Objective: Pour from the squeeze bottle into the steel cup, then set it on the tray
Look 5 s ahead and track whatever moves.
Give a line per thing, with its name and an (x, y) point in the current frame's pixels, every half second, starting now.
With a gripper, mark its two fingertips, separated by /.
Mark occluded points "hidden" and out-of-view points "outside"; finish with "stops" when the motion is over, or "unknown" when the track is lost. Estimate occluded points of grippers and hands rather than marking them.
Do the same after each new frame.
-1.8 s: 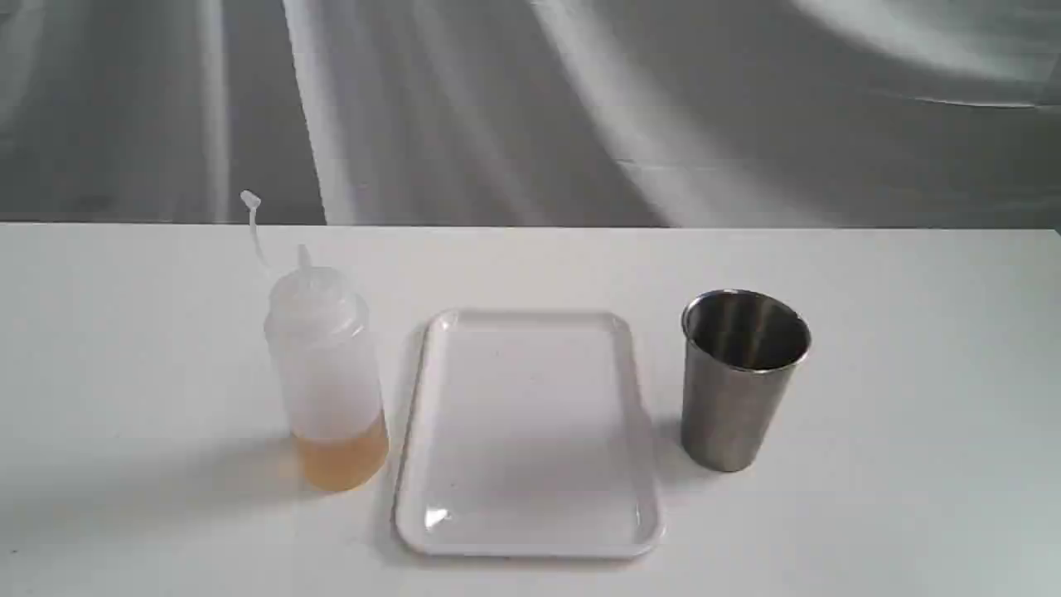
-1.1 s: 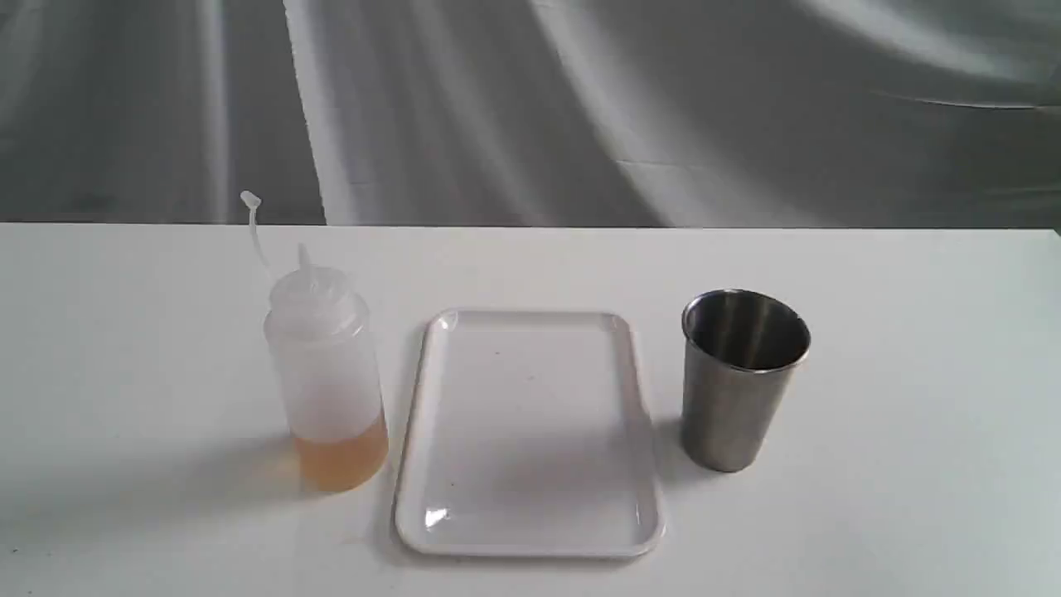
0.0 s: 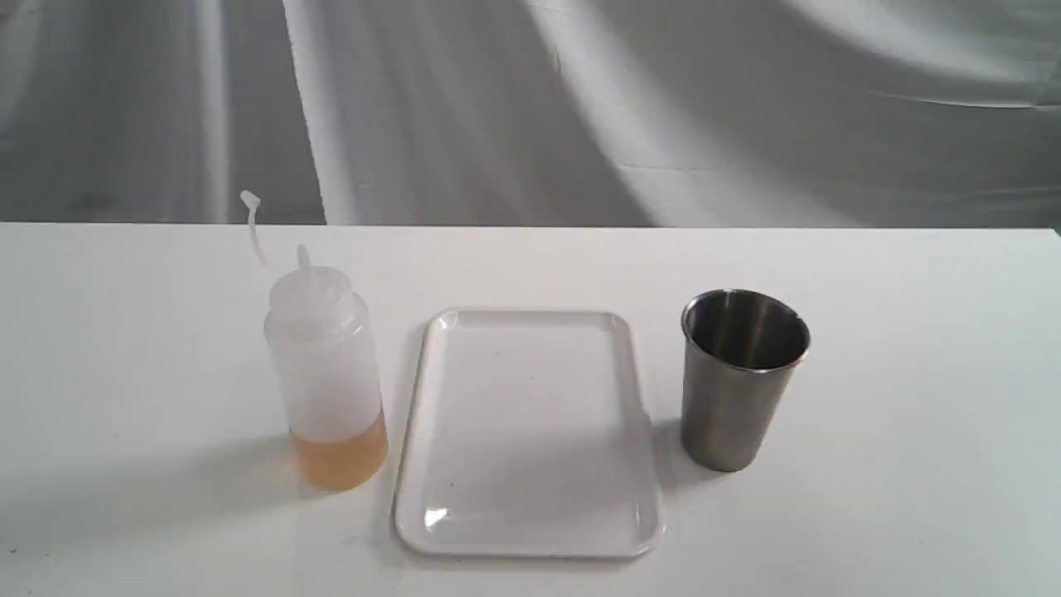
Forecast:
robot's right gripper: outside outside outside outside outside (362, 163)/(362, 163) (380, 350)/(380, 350) (281, 453)/(404, 361) (260, 426)/(419, 322) (262, 427)/(418, 311) (239, 427)/(389, 315)

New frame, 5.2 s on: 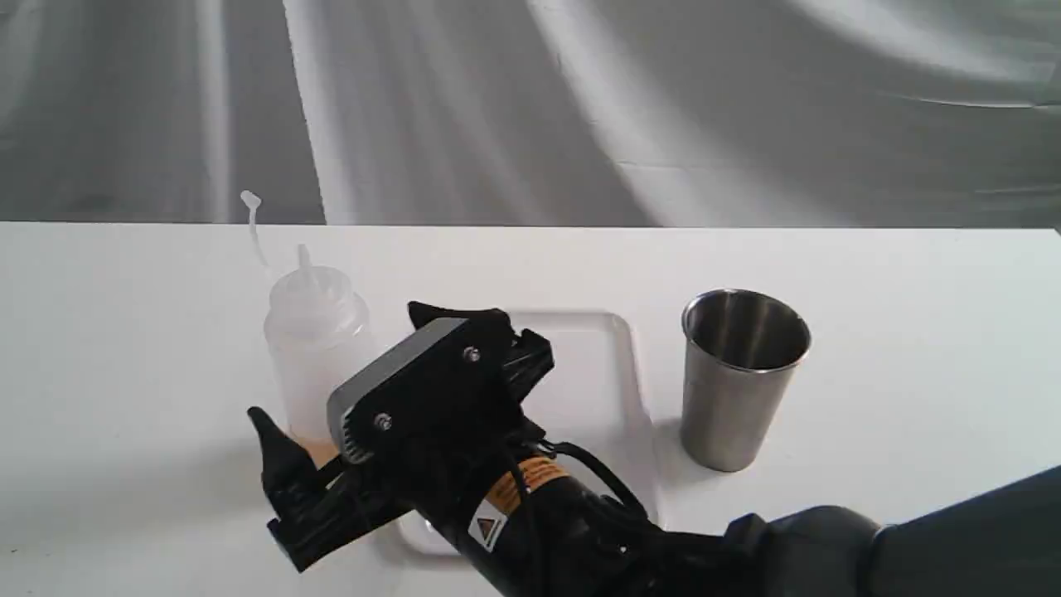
translucent squeeze bottle: (327, 375) (327, 375) (327, 375) (327, 375) (327, 375) (327, 375) (327, 373) (327, 369) (328, 347) (324, 233) (467, 67)
robot's right gripper: (274, 413)/(419, 317) (282, 398)/(427, 309) (257, 390)/(393, 306) (283, 402)/(406, 318) (243, 381)/(364, 301) (254, 372)/(372, 302) (260, 369)/(374, 302) (269, 398)/(380, 330) (288, 388)/(362, 342) (243, 268)/(327, 214) outside

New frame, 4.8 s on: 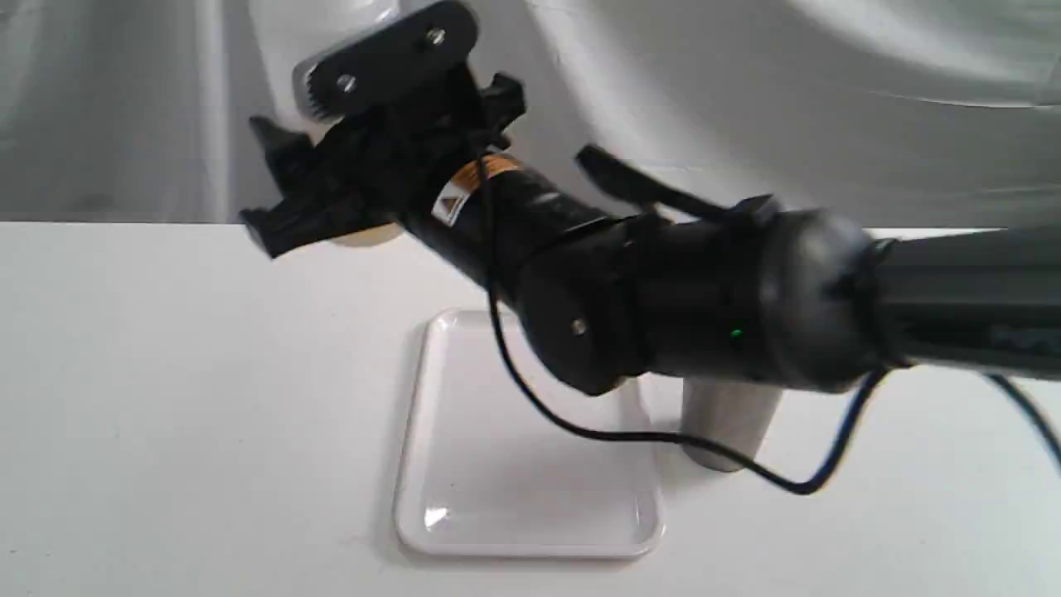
translucent squeeze bottle: (340, 96) (658, 23) (958, 50) (1031, 94) (1047, 108) (1049, 109) (1048, 141) (1036, 213) (989, 253) (971, 260) (963, 263)
robot's right gripper: (283, 103)/(386, 54) outside outside (979, 79)/outside (1007, 87)/outside (1006, 86)/outside (1016, 171)/outside (996, 278)/outside (978, 303)/outside (957, 314)/(1006, 224) (973, 318)/(991, 221)

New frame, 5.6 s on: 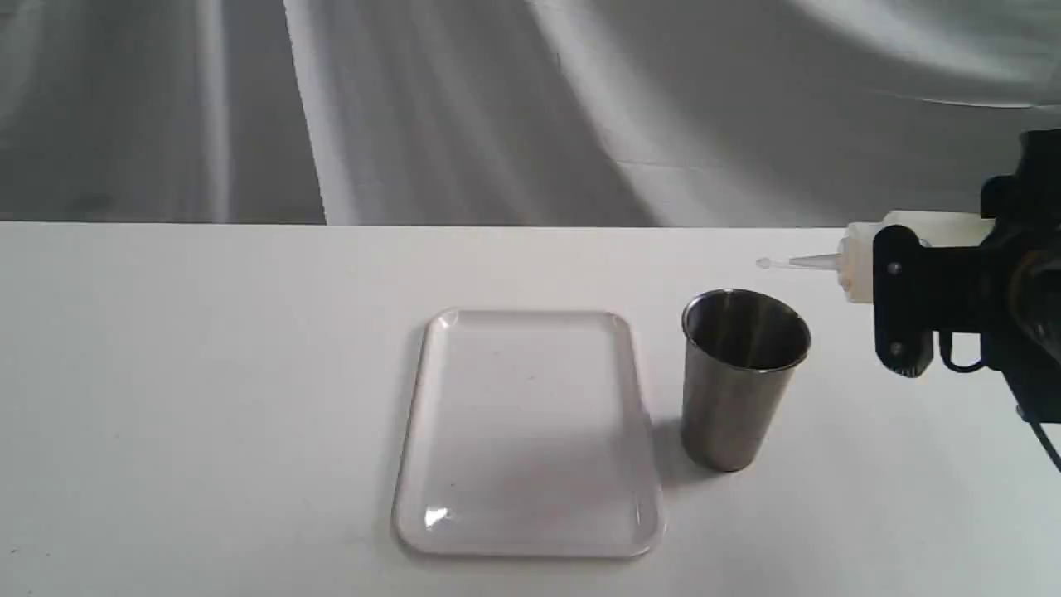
translucent squeeze bottle: (953, 265) (943, 255) (933, 244) (937, 242) (930, 227) (927, 227) (923, 227) (928, 211) (932, 201) (979, 158) (1021, 80)
robot's right gripper: (1012, 311)/(1013, 212) (1025, 306)/(1012, 207) (1000, 275)/(980, 179) (1006, 274)/(975, 181) (1003, 253)/(973, 160) (995, 247)/(957, 157) (996, 247)/(953, 159) (979, 251)/(968, 154) (951, 259)/(1002, 169) (921, 205)/(1032, 162) (1005, 70)/outside

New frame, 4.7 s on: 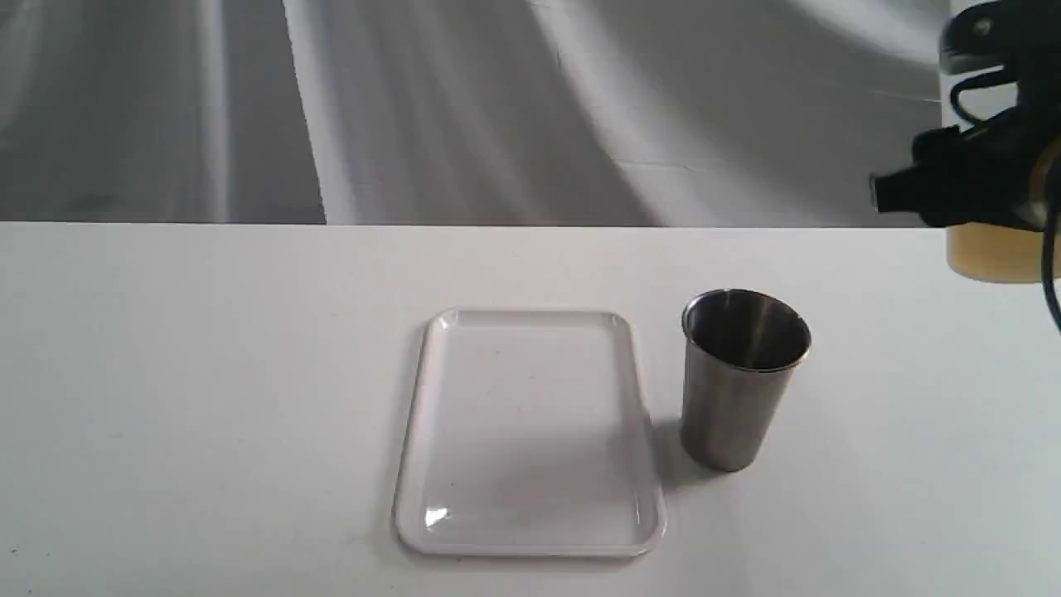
translucent squeeze bottle: (1003, 136) (1033, 42) hidden hidden hidden (654, 63) (625, 88) (597, 113) (536, 168) (528, 217) (528, 244)
robot's right gripper: (940, 157)/outside outside outside outside (578, 13)/outside (570, 19)/outside (564, 41)/outside (520, 131)/(611, 97) (465, 189)/(552, 154) (432, 251)/(520, 224) (435, 262)/(523, 243)

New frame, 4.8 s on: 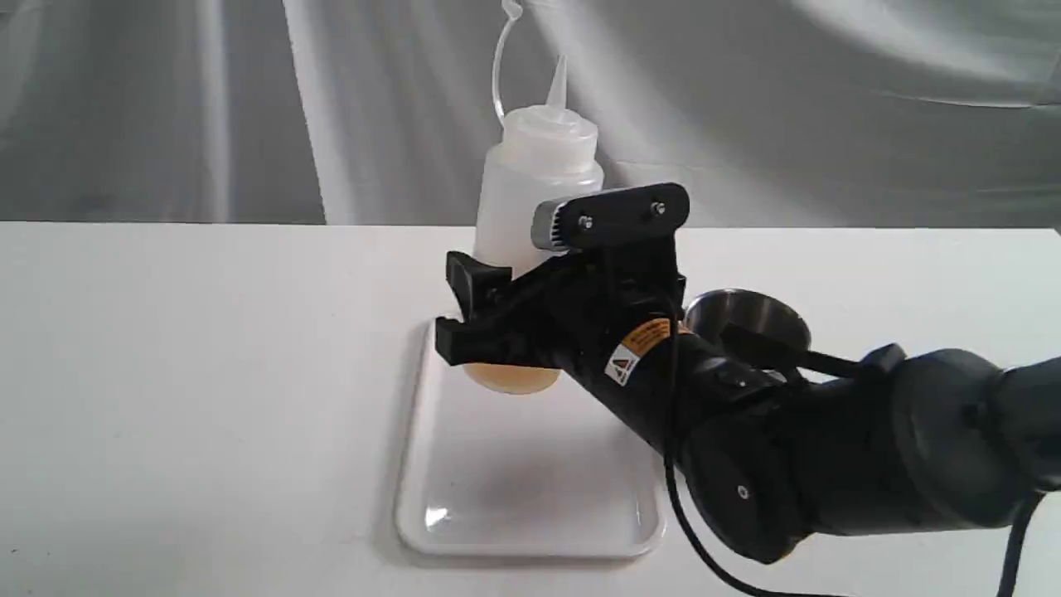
translucent squeeze bottle: (530, 245) (523, 243) (516, 240) (513, 260) (513, 313) (522, 350) (541, 363) (526, 356) (504, 349) (504, 363) (505, 369)
robot's right gripper: (456, 264)/(542, 247) (420, 260)/(510, 241) (421, 256)/(512, 237) (463, 261)/(554, 239) (437, 344)/(524, 310) (470, 359)/(556, 338) (490, 367)/(575, 351) (455, 353)/(539, 335) (453, 355)/(536, 337) (452, 369)/(534, 350) (458, 378)/(540, 361)

